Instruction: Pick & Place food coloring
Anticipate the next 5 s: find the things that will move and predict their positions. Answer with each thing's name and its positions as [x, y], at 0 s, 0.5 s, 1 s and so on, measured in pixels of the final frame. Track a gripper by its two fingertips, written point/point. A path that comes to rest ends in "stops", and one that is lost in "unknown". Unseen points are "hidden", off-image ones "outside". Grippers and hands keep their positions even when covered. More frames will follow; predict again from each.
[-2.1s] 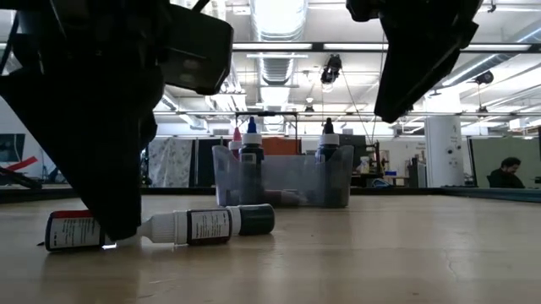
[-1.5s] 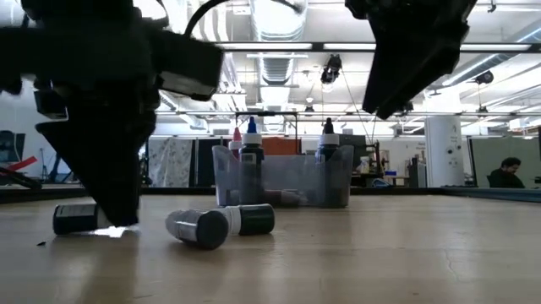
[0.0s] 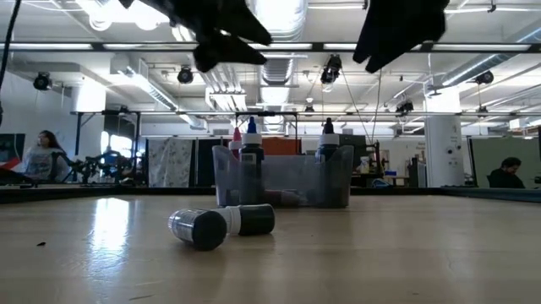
small green food coloring bottle: [240, 220] [240, 220] [240, 220] [239, 220] [245, 219] [261, 209] [280, 197] stops
small dark purple food coloring bottle: [197, 229] [197, 229] [197, 229] [185, 224] [174, 223] [172, 223] [172, 223] [172, 223] [173, 223] [180, 222] [190, 220]
robot's left gripper: [267, 59]/[273, 44] [146, 82]/[142, 59] [91, 111]/[92, 88] [92, 112]/[90, 89] [90, 117]/[88, 97] [91, 119]/[89, 100] [107, 113]/[109, 94] [130, 124]/[120, 100] [151, 199]/[126, 192] [165, 227]/[155, 230] [171, 233]/[163, 237]
robot's right gripper: [357, 62]/[369, 70] [321, 138]/[300, 138] [221, 187]/[208, 181] [212, 227]/[206, 214] [229, 233]/[225, 225] [216, 127]/[218, 126] [282, 125]/[287, 125] [298, 96]/[304, 99] [351, 116]/[354, 114] [354, 119]/[359, 114] [356, 124]/[361, 117]

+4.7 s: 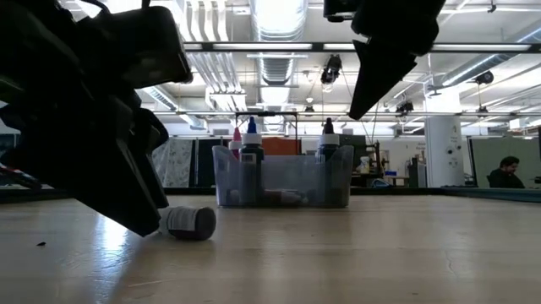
small dark purple food coloring bottle: [183, 222] [199, 209] [262, 63] [286, 197] stops
robot's left gripper: [164, 235]/[156, 240] [181, 224]/[177, 226] [255, 70]/[256, 69] [254, 98]/[262, 88] [168, 58]/[169, 37] [118, 9]/outside outside [116, 24]/outside [112, 81]/[92, 59] [138, 81]/[129, 63] [142, 87]/[137, 71]
robot's right gripper: [352, 119]/[358, 113] [359, 124]/[365, 117] [375, 85]/[387, 83] [381, 93]/[392, 91] [400, 95]/[408, 95] [433, 62]/[441, 73] outside/[424, 20] [445, 16]/[434, 45] [442, 27]/[433, 54] [432, 65]/[425, 87] [414, 79]/[416, 97]

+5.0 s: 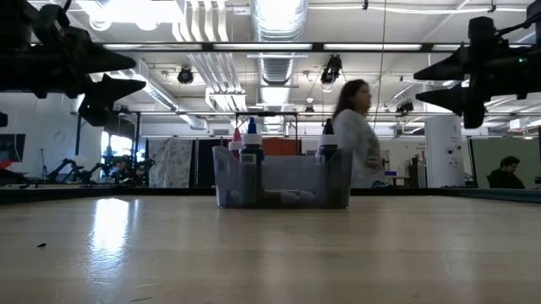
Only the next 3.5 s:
robot's left gripper: [142, 87]/[137, 71] [144, 96]/[139, 81] [144, 96]/[139, 81] [144, 97]/[139, 81] [144, 97]/[139, 82] [137, 86]/[124, 75] stops
robot's right gripper: [414, 79]/[416, 97] [413, 82]/[417, 99] [419, 61]/[413, 77] [427, 71]/[416, 82] stops

